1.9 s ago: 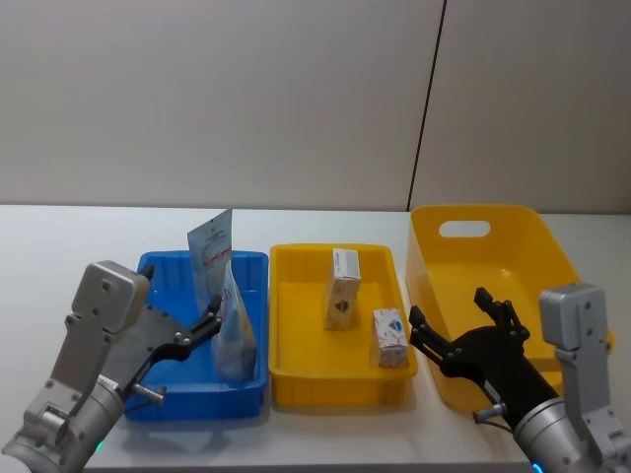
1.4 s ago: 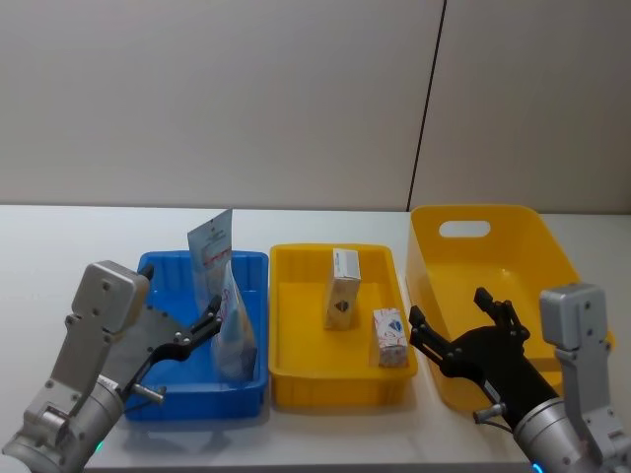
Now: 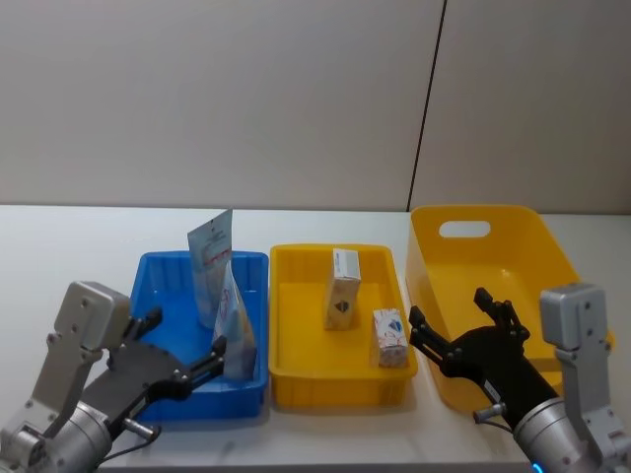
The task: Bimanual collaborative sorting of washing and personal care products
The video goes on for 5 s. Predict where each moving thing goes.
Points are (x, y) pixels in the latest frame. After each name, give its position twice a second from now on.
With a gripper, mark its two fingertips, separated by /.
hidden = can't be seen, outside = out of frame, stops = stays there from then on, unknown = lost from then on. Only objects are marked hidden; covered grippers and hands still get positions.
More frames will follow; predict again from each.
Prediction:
light blue and white cleanser pouch: (234, 328) (234, 328) (234, 328) (234, 326) (235, 324) (234, 322) (233, 320) (221, 304) (207, 284) (226, 275) (252, 270)
robot's left gripper: (162, 313)/(222, 343) (192, 319)/(247, 348) (214, 315)/(266, 341) (219, 311)/(270, 334) (214, 307)/(265, 328) (222, 309)/(257, 322) (225, 310)/(251, 320) (221, 297)/(243, 306) (201, 270)/(220, 278) (213, 248)/(231, 257) (257, 254)/(272, 265)

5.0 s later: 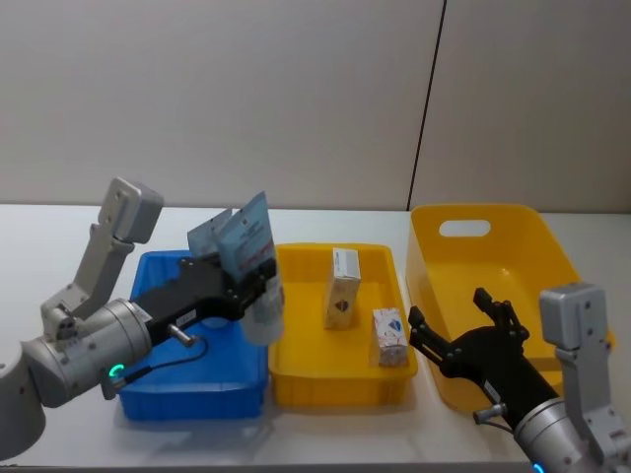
light blue and white cleanser pouch: (252, 270) (269, 275) (275, 277) (276, 278) (277, 278) (277, 278) (277, 280) (277, 282) (280, 280) (297, 267) (335, 249)
robot's left gripper: (257, 254)/(272, 265) (275, 260)/(290, 271) (280, 262)/(294, 273) (282, 263)/(296, 274) (282, 263)/(296, 274) (282, 263)/(296, 274) (282, 263)/(296, 274) (282, 263)/(296, 274) (282, 263)/(296, 274) (282, 260)/(297, 272) (274, 255)/(310, 284)
robot's right gripper: (413, 309)/(476, 290) (403, 320)/(463, 294) (373, 348)/(425, 309) (331, 362)/(380, 317) (289, 356)/(342, 313) (254, 340)/(309, 302) (240, 318)/(291, 288) (242, 307)/(277, 288) (246, 303)/(274, 287) (261, 282)/(287, 269) (297, 269)/(319, 261)

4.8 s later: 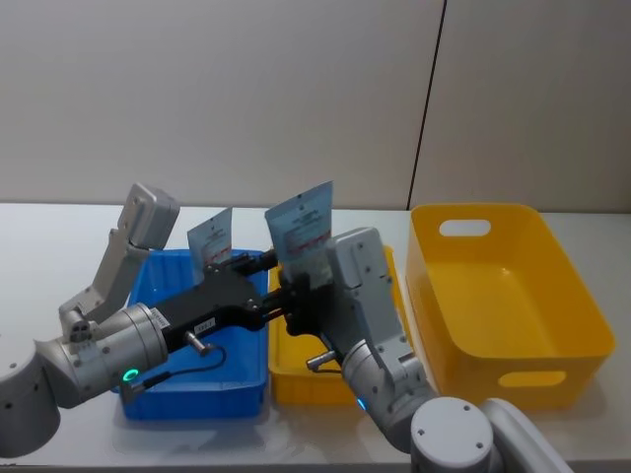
light blue and white cleanser pouch: (308, 259) (376, 233) (444, 207) (515, 217) (571, 238) (570, 269) (567, 284) (555, 292) (491, 302) (457, 313) (453, 315)
robot's left gripper: (278, 258)/(306, 280) (269, 252)/(313, 287) (269, 252)/(312, 286) (269, 252)/(312, 286) (268, 252)/(312, 286) (269, 252)/(312, 286) (269, 252)/(312, 286) (268, 252)/(312, 286) (268, 252)/(312, 286) (267, 253)/(311, 287) (243, 260)/(292, 294)
robot's right gripper: (282, 271)/(305, 261) (328, 255)/(349, 249) (412, 210)/(434, 207) (507, 206)/(529, 205) (556, 252)/(577, 251) (556, 281)/(576, 280) (540, 286)/(586, 284) (529, 288)/(596, 285) (527, 283)/(594, 280) (516, 248)/(584, 250) (491, 256)/(558, 253)

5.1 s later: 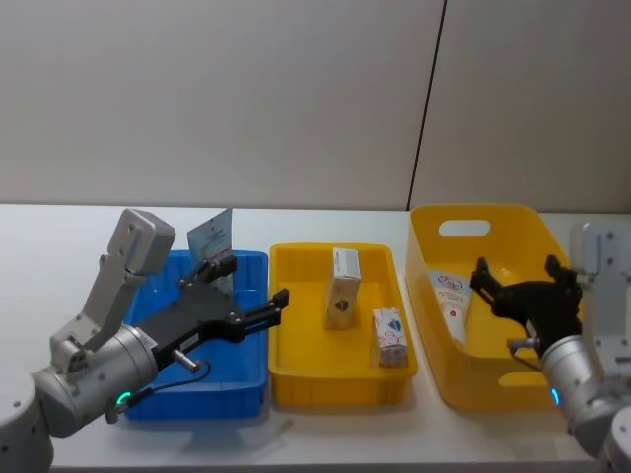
pink and white patterned soap box: (388, 340) (388, 340) (388, 340) (388, 340) (388, 340) (388, 340) (388, 340) (388, 340) (387, 340) (379, 331) (373, 294)
robot's left gripper: (236, 262)/(286, 296) (201, 267)/(256, 300) (164, 268)/(226, 301) (153, 268)/(217, 300) stops
robot's right gripper: (479, 261)/(546, 256) (423, 299)/(487, 282) (413, 309)/(477, 289) (413, 309)/(477, 290) (394, 312)/(457, 294) (366, 326)/(427, 308) (357, 339)/(417, 321) (354, 343)/(413, 325) (355, 340)/(403, 325) (366, 336)/(389, 329) (362, 310)/(382, 304)

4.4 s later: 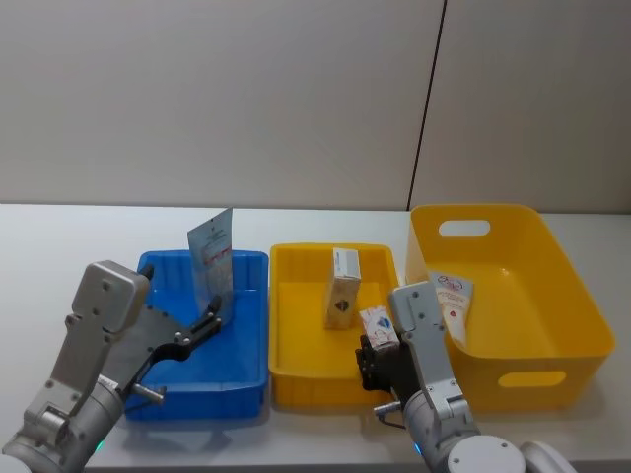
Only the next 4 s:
pink and white patterned soap box: (381, 338) (374, 301) (368, 264) (422, 187) (497, 187) (510, 236) (524, 286) (534, 328) (534, 340)
robot's right gripper: (364, 337)/(392, 328) (364, 320)/(383, 314) (362, 251)/(382, 247) (422, 171)/(444, 171) (498, 173)/(520, 173) (525, 219)/(547, 218) (528, 270)/(549, 267) (521, 289)/(562, 282) (513, 290)/(576, 280)

